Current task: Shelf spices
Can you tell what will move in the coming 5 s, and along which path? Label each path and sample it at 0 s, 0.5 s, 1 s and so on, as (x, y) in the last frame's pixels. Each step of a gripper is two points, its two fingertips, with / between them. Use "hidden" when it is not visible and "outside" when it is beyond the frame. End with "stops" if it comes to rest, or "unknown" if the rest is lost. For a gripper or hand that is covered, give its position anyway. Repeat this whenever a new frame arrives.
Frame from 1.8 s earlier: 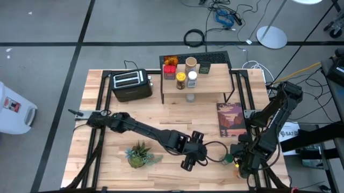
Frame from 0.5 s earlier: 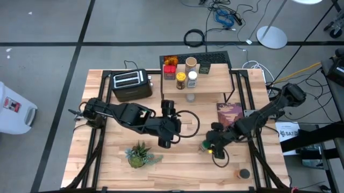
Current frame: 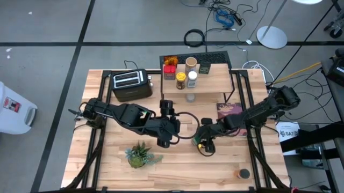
orange spice bottle with black cap: (242, 174) (242, 174) (242, 174) (242, 174) (242, 174) (241, 173) (235, 169) (225, 157) (214, 146) (206, 138) (203, 136)
robot's left gripper: (179, 115)/(178, 128) (177, 115)/(176, 127) (178, 118)/(177, 130) (181, 122)/(179, 134) stops
robot's right gripper: (199, 143)/(198, 137) (209, 145)/(208, 137) (235, 167)/(235, 159) (252, 184)/(253, 176) (253, 188)/(254, 180) (248, 182)/(250, 174) (237, 177)/(238, 169) (226, 163)/(227, 155) (217, 154)/(217, 146) (215, 145)/(216, 138) (214, 145)/(216, 138)

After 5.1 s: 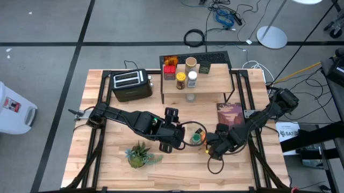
green-lidded spice jar: (195, 139) (194, 139) (191, 137) (191, 138) (190, 138) hidden hidden hidden (187, 139) stops
orange spice bottle with black cap: (202, 136) (200, 132) (200, 132) (198, 132) (190, 130) stops
robot's left gripper: (180, 122)/(178, 134) (180, 123)/(179, 134) (181, 125)/(179, 137) (182, 131)/(180, 143) (182, 132)/(180, 143) (185, 134)/(184, 144) (192, 133)/(191, 145) (183, 136)/(183, 148) (183, 136)/(182, 147) (181, 135)/(181, 146) (183, 133)/(184, 143)
robot's right gripper: (212, 146)/(213, 139) (198, 139)/(199, 131) (206, 145)/(208, 138) (204, 142)/(205, 135) (203, 138)/(204, 131) (205, 143)/(206, 135) (202, 145)/(202, 137) (200, 146)/(200, 138) (202, 148)/(202, 140) stops

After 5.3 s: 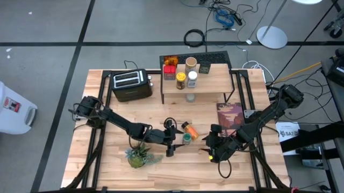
green-lidded spice jar: (187, 139) (187, 139) (187, 139) (187, 139) (189, 140) (188, 141) (188, 140) (186, 133) (186, 115) (188, 96) (188, 90)
robot's left gripper: (184, 133)/(184, 145) (184, 132)/(185, 145) (186, 135)/(187, 148) (187, 137)/(187, 147) (188, 138)/(188, 146) (188, 139)/(188, 146) (188, 137)/(188, 145) (187, 131)/(187, 139) (186, 112)/(187, 121) (188, 91)/(189, 100) (186, 78)/(187, 87)
robot's right gripper: (201, 148)/(202, 140) (201, 148)/(202, 140) (201, 148)/(202, 140) (201, 147)/(201, 139) (200, 147)/(201, 139) (200, 147)/(201, 139) (201, 147)/(201, 139) (200, 147)/(201, 139) (200, 145)/(201, 137) (199, 134)/(201, 126) (206, 111)/(208, 102)

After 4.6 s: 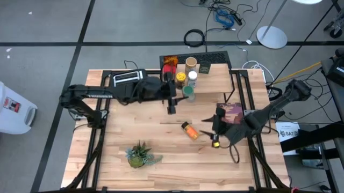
green-lidded spice jar: (188, 93) (188, 89) (188, 85) (189, 85) (190, 87) (190, 88) (190, 90) stops
robot's left gripper: (187, 88)/(188, 97) (186, 79)/(187, 87) (187, 80)/(187, 89) (189, 83)/(189, 91) (188, 84)/(188, 93) (190, 87)/(189, 96) stops
robot's right gripper: (200, 130)/(201, 122) (208, 107)/(210, 98) (212, 92)/(214, 81) (198, 90)/(199, 79) (196, 91)/(196, 79) (192, 93)/(191, 81) (190, 95)/(190, 83) (190, 95)/(189, 84) (190, 94)/(190, 86) (190, 95)/(189, 86) (190, 97)/(189, 88)

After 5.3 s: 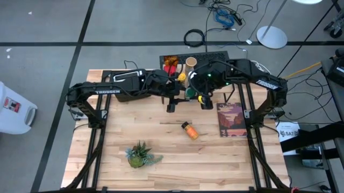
green-lidded spice jar: (190, 93) (190, 93) (190, 93) (191, 92) (192, 91) (192, 89) (193, 87) (194, 85) (195, 83) (203, 76) (210, 66)
robot's left gripper: (190, 91)/(189, 100) (189, 92)/(189, 100) (189, 92)/(188, 100) (190, 91)/(189, 100) (190, 90)/(189, 100) (190, 90)/(189, 100) (190, 90)/(189, 100) (190, 86)/(189, 101) (188, 82)/(188, 96) (186, 84)/(187, 98) (185, 86)/(185, 100)
robot's right gripper: (190, 98)/(188, 89) (188, 97)/(187, 89) (189, 97)/(188, 89) (189, 95)/(188, 88) (194, 92)/(194, 84) (194, 90)/(193, 82) (192, 89)/(191, 82) (193, 86)/(192, 79) (195, 84)/(195, 77) (205, 78)/(205, 71) (210, 66)/(211, 59)

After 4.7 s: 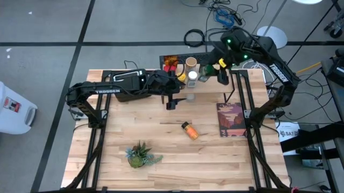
green-lidded spice jar: (206, 73) (212, 62) (217, 55) (218, 56) (219, 57) (220, 60) (220, 62) (220, 64) (219, 66) stops
robot's left gripper: (185, 85)/(186, 99) (185, 89)/(184, 102) (185, 91)/(184, 105) (184, 94)/(183, 107) (185, 95)/(184, 109) (185, 97)/(183, 111) stops
robot's right gripper: (206, 74)/(206, 67) (213, 62)/(214, 55) (216, 55)/(218, 50) (220, 50)/(223, 45) (218, 52)/(222, 48) (217, 56)/(221, 53) (217, 59)/(221, 55) (218, 61)/(222, 58) stops

